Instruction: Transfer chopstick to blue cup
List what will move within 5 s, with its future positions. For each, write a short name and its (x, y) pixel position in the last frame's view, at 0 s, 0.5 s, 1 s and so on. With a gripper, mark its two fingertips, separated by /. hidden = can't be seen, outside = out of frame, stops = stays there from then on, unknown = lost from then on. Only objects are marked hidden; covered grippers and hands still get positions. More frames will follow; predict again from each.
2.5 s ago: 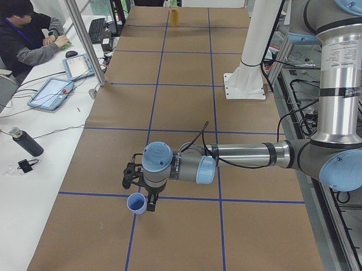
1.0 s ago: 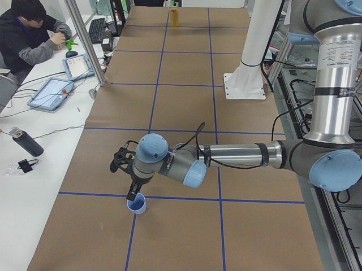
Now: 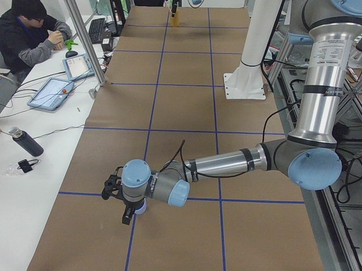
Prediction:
blue cup: (137, 203) (137, 203) (137, 203) (137, 198) (137, 192) (137, 186) (140, 145) (150, 113) (165, 88) (174, 76) (177, 76)
left gripper: (126, 224)/(128, 215) (127, 224)/(130, 214) (128, 224)/(131, 214) (128, 216)/(131, 208) (128, 208)/(130, 201) (128, 199)/(130, 195) (135, 153)/(135, 150) (149, 117)/(149, 115) (165, 90)/(165, 87) (175, 76)/(175, 74) (178, 76)/(178, 74)

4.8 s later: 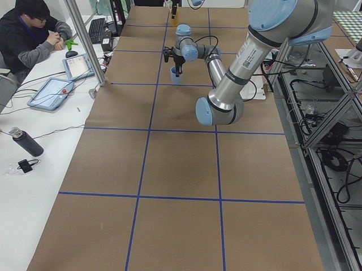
blue cup: (176, 76) (178, 77) (181, 78) stops
left gripper: (178, 76)/(178, 74) (178, 76)/(178, 73) (178, 76)/(178, 72) (172, 84)/(173, 80) (148, 117)/(150, 112) (124, 150)/(127, 143) (121, 159)/(123, 152) (122, 162)/(124, 156) stops
right gripper: (173, 18)/(173, 15) (173, 18)/(173, 15) (173, 18)/(173, 15) (173, 16)/(173, 14) (171, 11)/(171, 8) (169, 5)/(169, 3) (167, 4)/(167, 2) (165, 5)/(165, 3) (164, 5)/(165, 3) outside outside

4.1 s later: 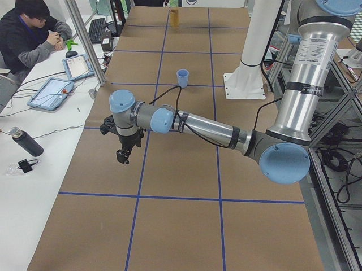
pink chopstick: (170, 7) hidden hidden hidden hidden hidden (163, 30) (170, 46) (174, 57) (176, 62) (179, 66)
left gripper: (122, 164)/(124, 158) (122, 164)/(125, 158) (123, 164)/(125, 158) (123, 166)/(126, 159) (126, 170)/(128, 164) (129, 175)/(131, 168) (131, 179)/(133, 172) (134, 183)/(136, 176) (136, 185)/(137, 178) stops
right gripper: (164, 5)/(165, 3) outside outside outside outside outside (153, 18)/(154, 17) (160, 33)/(161, 31) (164, 43)/(166, 41) (166, 47)/(167, 44) (167, 51)/(168, 48)

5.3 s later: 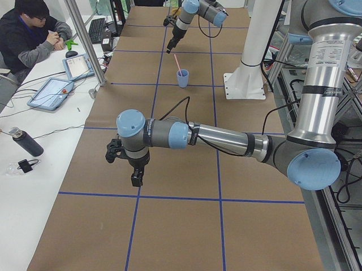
left gripper: (136, 187)/(137, 180) (139, 190)/(140, 182) (141, 190)/(143, 183) (143, 188)/(145, 181) (145, 185)/(146, 178) stops
right gripper: (168, 53)/(169, 50) (161, 43)/(162, 40) (157, 37)/(158, 33) outside outside outside outside outside outside outside outside

